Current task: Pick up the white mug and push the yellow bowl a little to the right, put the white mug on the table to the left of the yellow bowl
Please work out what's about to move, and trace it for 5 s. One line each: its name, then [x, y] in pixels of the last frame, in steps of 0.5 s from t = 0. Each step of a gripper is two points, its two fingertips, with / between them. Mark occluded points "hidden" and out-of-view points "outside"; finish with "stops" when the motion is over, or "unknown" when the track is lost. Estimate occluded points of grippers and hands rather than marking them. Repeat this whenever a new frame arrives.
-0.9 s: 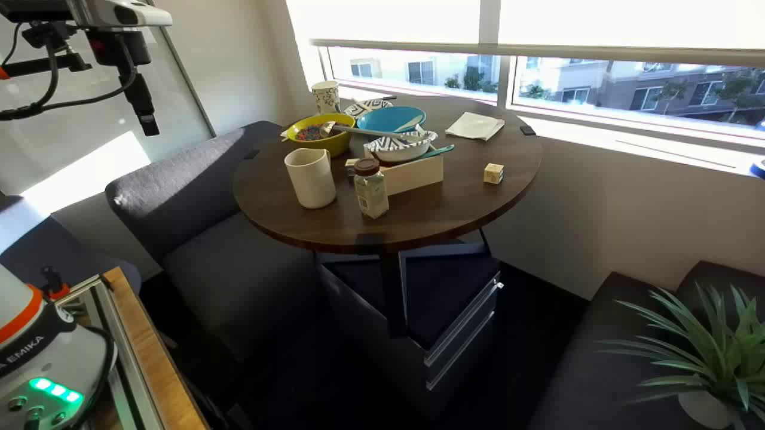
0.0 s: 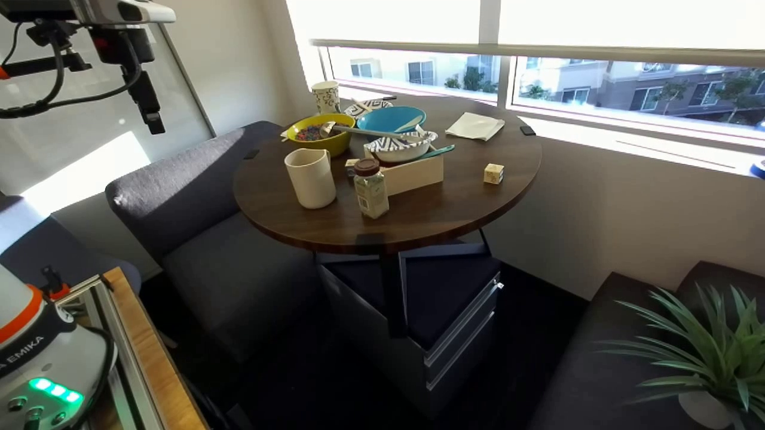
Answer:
white mug: [311, 178] [311, 178] [311, 178] [311, 178] [311, 178] [307, 179] [298, 166] [273, 138] [257, 125] [256, 119] [267, 109]
gripper: [160, 132]/[153, 123] [213, 115]/[192, 112] [268, 118]/[240, 114] [289, 147]/[261, 140] [301, 160]/[277, 153] [295, 163]/[287, 161] [287, 159]/[286, 158] [254, 124]/[252, 124] [235, 111]/[233, 111] [236, 111]/[234, 111] [253, 98]/[251, 98]

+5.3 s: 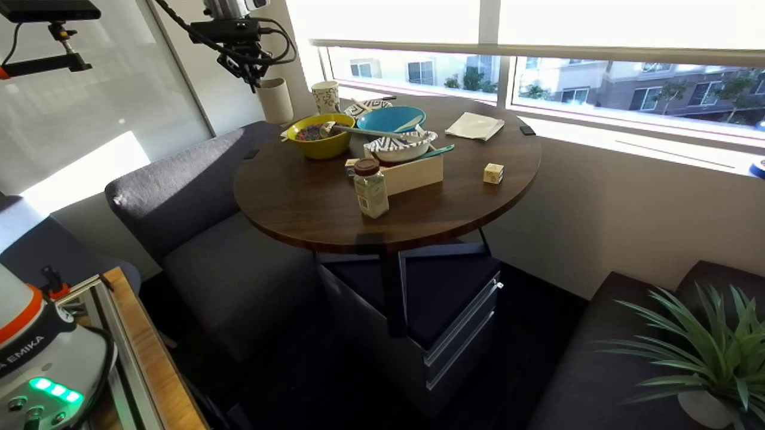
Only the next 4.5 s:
white mug: [275, 102] [289, 104] [304, 106] [316, 108] [318, 112] [315, 117] [324, 117] [333, 117] stops
gripper: [259, 91]/[257, 92] [277, 95]/[275, 95] [292, 102]/[291, 102] [302, 102]/[300, 102] [304, 106]/[303, 106] [300, 112]/[298, 112] [310, 111]/[308, 111] [321, 109]/[316, 110] [326, 102]/[303, 105] [294, 68]/[265, 69]

